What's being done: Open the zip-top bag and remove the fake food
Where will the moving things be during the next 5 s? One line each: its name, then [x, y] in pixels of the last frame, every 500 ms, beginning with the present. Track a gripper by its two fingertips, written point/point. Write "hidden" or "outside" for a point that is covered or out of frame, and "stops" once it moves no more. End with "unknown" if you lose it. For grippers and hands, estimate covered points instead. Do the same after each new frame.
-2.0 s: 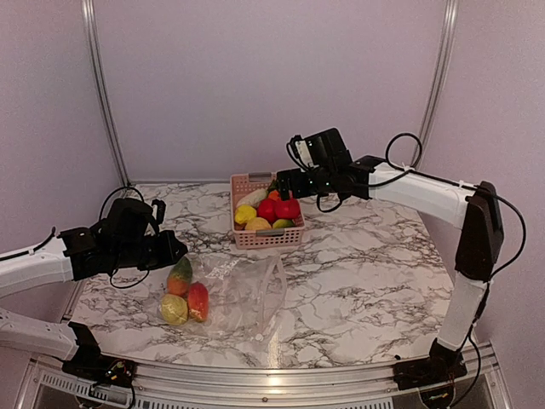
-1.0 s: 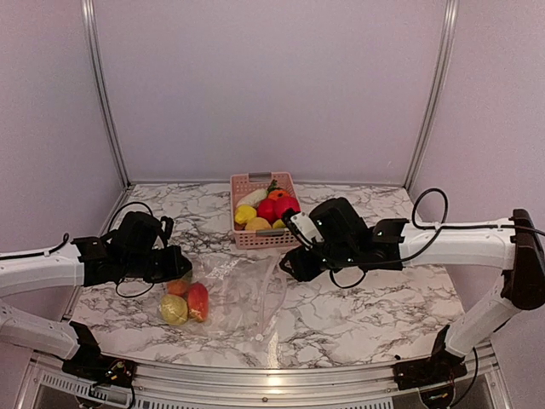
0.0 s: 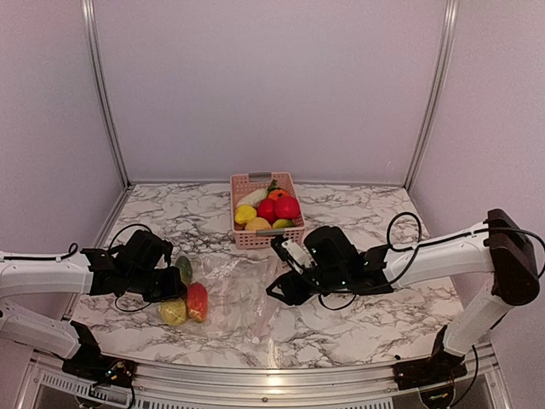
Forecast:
clear zip-top bag: [221, 296] [220, 296] [220, 296] [220, 296] [221, 297] [223, 303] [223, 306] [221, 312] [218, 306] stops
red-orange mango: [197, 302] [196, 302] [196, 302] [200, 305] [204, 308] [205, 314] [207, 317] [208, 320] [217, 318] stops
robot's left gripper: [185, 290]/[186, 290] [184, 289]/[185, 289] [184, 289]/[185, 289] [187, 291]/[188, 291] [197, 294]/[198, 294] [195, 302]/[196, 303] [195, 308]/[196, 308] [194, 317]/[195, 317] [204, 312]/[204, 312] [198, 299]/[199, 299] [197, 306]/[197, 306]
robot's right gripper: [266, 291]/[276, 286] [271, 285]/[279, 280] [269, 290]/[275, 287] [264, 297]/[270, 293] [263, 298]/[268, 295] [264, 304]/[269, 301] [265, 306]/[270, 302] [262, 301]/[267, 298] [253, 291]/[259, 288] [256, 292]/[263, 289] [251, 287]/[259, 283]

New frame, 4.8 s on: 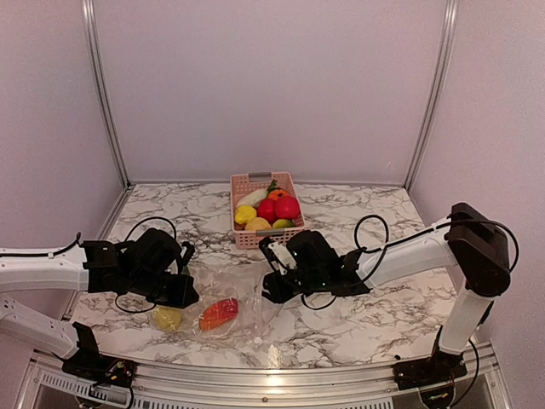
red-orange mango: [218, 314] [218, 314] [223, 311] [229, 308] stops
robot's left gripper: [197, 298]/[198, 299] [196, 314]/[197, 314] [206, 316]/[206, 316] [217, 314]/[217, 314] [217, 314]/[217, 314] [217, 314]/[218, 314] [219, 313]/[219, 313] [218, 313]/[219, 313] [216, 313]/[217, 313] stops
robot's right gripper: [255, 290]/[262, 286] [250, 290]/[258, 286] [248, 303]/[257, 297] [243, 299]/[254, 293] stops

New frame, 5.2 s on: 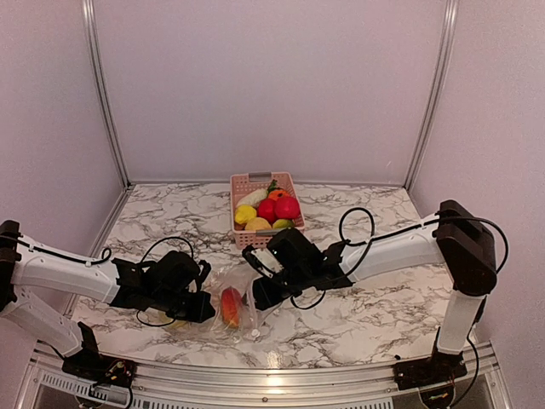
red-orange mango: [231, 307] [230, 307] [232, 304] [236, 301] [240, 299] [243, 298] [244, 297] [244, 297] [246, 297] [252, 297] [255, 296]
robot's left gripper: [214, 313]/[214, 313] [216, 312]/[217, 312] [223, 310]/[224, 310] [227, 310]/[228, 310] [229, 311]/[230, 311] [230, 311]/[231, 311] [230, 311]/[231, 311] [229, 310]/[229, 310] [225, 309]/[225, 309] [222, 307]/[222, 307] [219, 306]/[219, 306]
robot's right gripper: [242, 302]/[254, 296] [238, 300]/[250, 294] [235, 302]/[247, 296] [233, 303]/[247, 296] [230, 300]/[244, 293] [229, 299]/[244, 292] [231, 296]/[243, 291] [231, 296]/[243, 291] [233, 296]/[245, 291] [242, 295]/[253, 290] [245, 294]/[257, 290]

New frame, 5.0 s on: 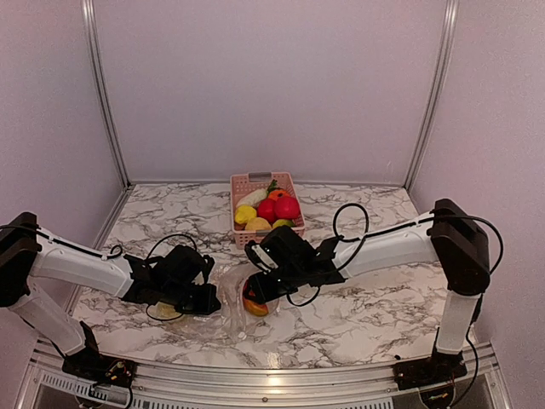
red-orange mango: [255, 297] [258, 296] [267, 298] [281, 287] [278, 241] [257, 191] [256, 187] [255, 187] [250, 188] [241, 192] [241, 192]
robot's left gripper: [219, 306]/[220, 306] [214, 304]/[214, 304] [213, 304]/[213, 304] [213, 299]/[214, 298] [207, 281]/[207, 281] [194, 276]/[194, 276] [185, 273]/[185, 273] [171, 268]/[172, 268] [164, 267]/[165, 266] [161, 271]/[163, 270] [155, 278]/[158, 277]
robot's right gripper: [245, 294]/[257, 290] [248, 291]/[259, 288] [255, 288]/[265, 284] [281, 294]/[291, 289] [269, 229]/[280, 227] [254, 184]/[263, 185] [254, 183]/[263, 184] [253, 182]/[263, 184] [251, 181]/[262, 185] [248, 181]/[262, 185] [244, 168]/[261, 170]

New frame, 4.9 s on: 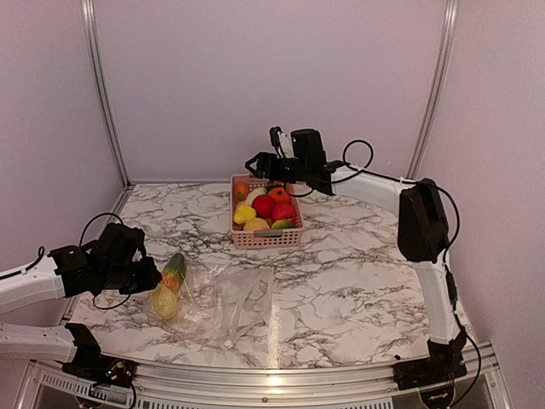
pale yellow cabbage: [164, 304] [164, 304] [164, 304] [165, 305] [166, 303] [167, 299] [169, 296] [169, 296] [171, 296] [173, 299] [179, 293]
green-orange papaya: [174, 273] [174, 273] [174, 273] [175, 273] [178, 273] [183, 275] [187, 277] [189, 278] [190, 278] [191, 280] [195, 275]
robot's left gripper: [158, 277]/[160, 276] [151, 279]/[157, 277] [156, 284]/[163, 281] [161, 284]/[165, 282] [164, 281]/[164, 281] [165, 275]/[165, 275] [169, 274]/[169, 274] [171, 271]/[171, 271] [171, 272]/[171, 272] [175, 277]/[175, 277] [170, 263]/[170, 263]
robot's right gripper: [245, 166]/[261, 169] [241, 224]/[262, 219] [242, 271]/[266, 262] [236, 283]/[258, 276] [242, 288]/[260, 283] [246, 285]/[271, 278] [248, 298]/[273, 291] [248, 300]/[267, 295] [257, 303]/[281, 296] [254, 307]/[273, 305] [268, 302]/[268, 302]

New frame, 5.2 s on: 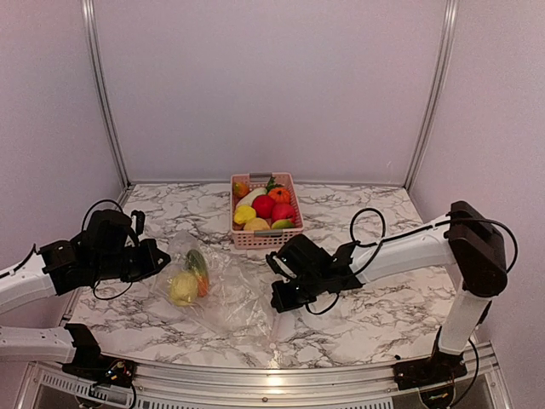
pale yellow cabbage: [182, 289] [222, 300] [213, 304] stops
green-orange papaya: [197, 273] [238, 284] [239, 285] [239, 285] [239, 285] [239, 285] [239, 285] [238, 285] [236, 285] [231, 285] [228, 285]
robot's left gripper: [169, 258]/[169, 258] [167, 258]/[167, 258] [160, 289]/[160, 289] [153, 260]/[164, 257] [191, 269]/[193, 269] [198, 289]/[198, 289] [197, 293]/[197, 293] [198, 295]/[198, 295] [198, 298]/[198, 298] stops
robot's right gripper: [272, 304]/[272, 304] [274, 305]/[274, 305] [270, 294]/[270, 294] [259, 285]/[264, 284] [265, 277]/[278, 273] [285, 279]/[291, 278] [276, 292]/[281, 291] [254, 289]/[260, 288] [238, 288]/[251, 283] [223, 290]/[242, 283] [226, 294]/[242, 287]

